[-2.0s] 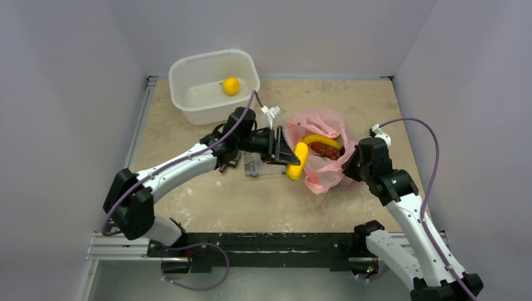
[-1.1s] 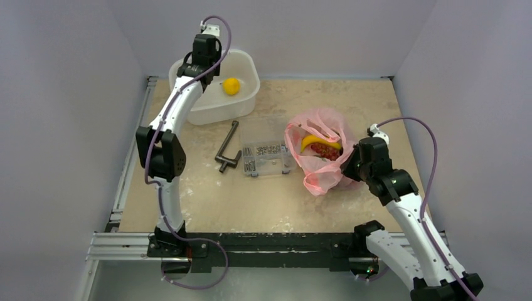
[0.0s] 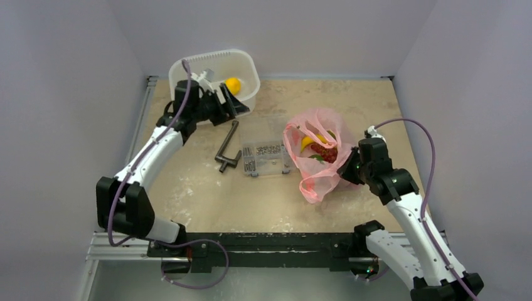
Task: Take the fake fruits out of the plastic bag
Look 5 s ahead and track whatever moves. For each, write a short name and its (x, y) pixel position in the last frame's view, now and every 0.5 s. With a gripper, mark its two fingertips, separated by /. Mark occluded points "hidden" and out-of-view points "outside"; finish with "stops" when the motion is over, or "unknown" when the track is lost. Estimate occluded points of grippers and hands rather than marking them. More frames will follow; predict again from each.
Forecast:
pink plastic bag: (321, 153) (320, 154) (320, 156) (320, 158) (320, 161) stops
robot's left gripper: (235, 116)/(248, 109) (299, 163)/(307, 166) (314, 189)/(321, 192) (313, 195)/(322, 202) (322, 173)/(329, 177) (320, 167)/(324, 169) (306, 189)/(309, 190) (307, 172)/(318, 177) (313, 153)/(324, 156) (310, 154)/(321, 157) (317, 156)/(317, 156)
robot's right gripper: (339, 170)/(339, 170) (342, 180)/(342, 181) (337, 175)/(347, 183) (334, 182)/(334, 182) (330, 190)/(330, 190) (328, 192)/(328, 192) (332, 195)/(332, 195) (334, 192)/(334, 192) (331, 192)/(331, 192) (332, 190)/(332, 190) (334, 189)/(334, 189)

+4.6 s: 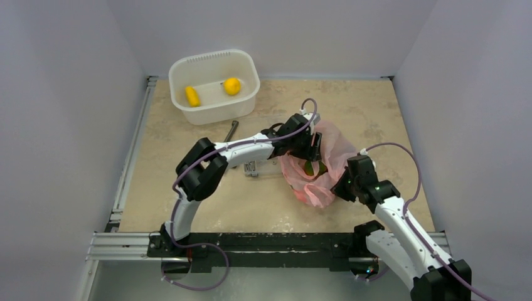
round green fruit: (315, 168) (316, 168) (316, 168) (316, 168) (317, 168) (318, 169) (316, 169) (316, 162) (297, 127) hidden (206, 88)
robot's left gripper: (309, 155)/(320, 158) (324, 147)/(324, 147) (324, 118)/(324, 118) (300, 111)/(311, 112) (310, 158)/(315, 161) (316, 157)/(326, 164) (313, 159)/(325, 169) (313, 160)/(324, 169) (298, 120)/(305, 121) (223, 63)/(238, 63) (198, 77)/(211, 75)

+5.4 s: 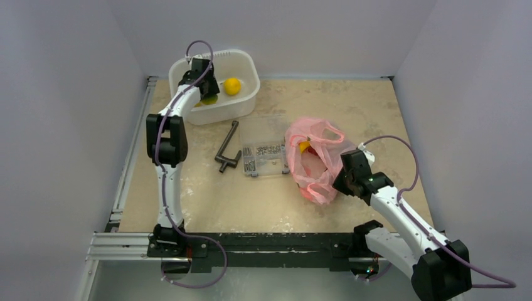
pink plastic bag: (320, 160) (320, 159) (320, 159) (323, 163) (324, 165) (325, 165) (326, 167) stops
robot's left gripper: (202, 95)/(214, 91) (197, 98)/(212, 91) (232, 83)/(248, 80) (303, 153)/(314, 162) (323, 170)/(329, 175) (329, 165)/(335, 169) (333, 169)/(343, 177) (334, 168)/(347, 176) (341, 168)/(353, 175) (344, 178)/(353, 183) (331, 167)/(340, 172)
robot's right gripper: (335, 184)/(335, 184) (335, 183)/(335, 183) (337, 183)/(337, 183) (348, 192)/(348, 192) stops

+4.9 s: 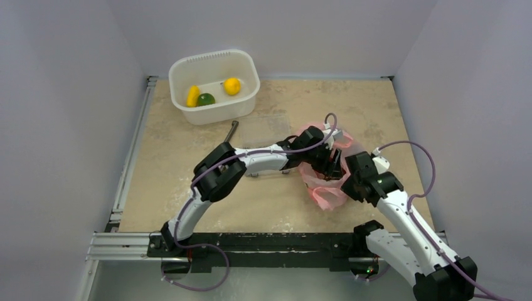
dark red apple: (327, 173) (323, 165) (310, 149) (276, 128) (242, 107) (214, 90) (216, 92) hidden (209, 90) stops
robot's left gripper: (333, 171)/(343, 176) (324, 159)/(333, 163) (301, 131)/(312, 137) (222, 59)/(237, 58) (210, 82)/(221, 76) (205, 91)/(213, 82) (202, 87)/(218, 76) (280, 102)/(298, 105) (331, 161)/(337, 165) (330, 156)/(336, 158) (320, 151)/(333, 156)

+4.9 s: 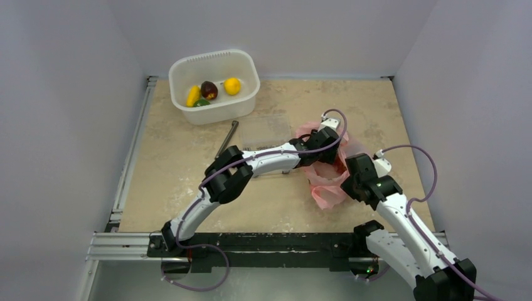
red grape bunch: (335, 164) (335, 163) (335, 161) hidden hidden hidden (333, 153) (334, 151) hidden hidden hidden
robot's left gripper: (322, 151)/(334, 155) (325, 152)/(332, 155) (325, 153)/(325, 153) (333, 144)/(337, 145) (331, 151)/(332, 151) (321, 164)/(334, 167) (337, 131)/(346, 131) (331, 137)/(341, 136) (320, 142)/(332, 144) (318, 160)/(327, 165) (324, 186)/(331, 192)
robot's right gripper: (346, 187)/(346, 187) (343, 186)/(343, 186) (342, 189)/(342, 189) (342, 188)/(342, 188) (342, 187)/(342, 187) (344, 185)/(344, 185) (341, 188)/(341, 188) (338, 186)/(346, 193) (330, 157)/(350, 164) (328, 172)/(352, 180) (340, 190)/(340, 190)

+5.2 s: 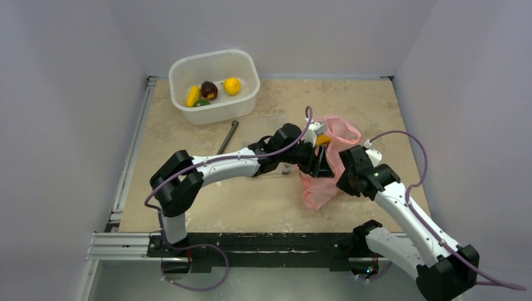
robot's left gripper: (326, 171)/(334, 176) (323, 163)/(330, 166) (318, 161)/(326, 165) (324, 165)/(328, 167) (325, 162)/(327, 163) (318, 168)/(324, 170) (335, 160)/(337, 161) (334, 163)/(348, 167) (344, 159)/(344, 159) (332, 155)/(332, 155) (326, 162)/(326, 162)
robot's right gripper: (341, 186)/(341, 186) (332, 165)/(350, 178) (326, 170)/(344, 185) (328, 176)/(328, 176) (334, 188)/(334, 188) (339, 177)/(339, 177) (337, 182)/(337, 182) (337, 182)/(337, 182) (338, 180)/(338, 180) (341, 183)/(341, 183) (344, 182)/(344, 182)

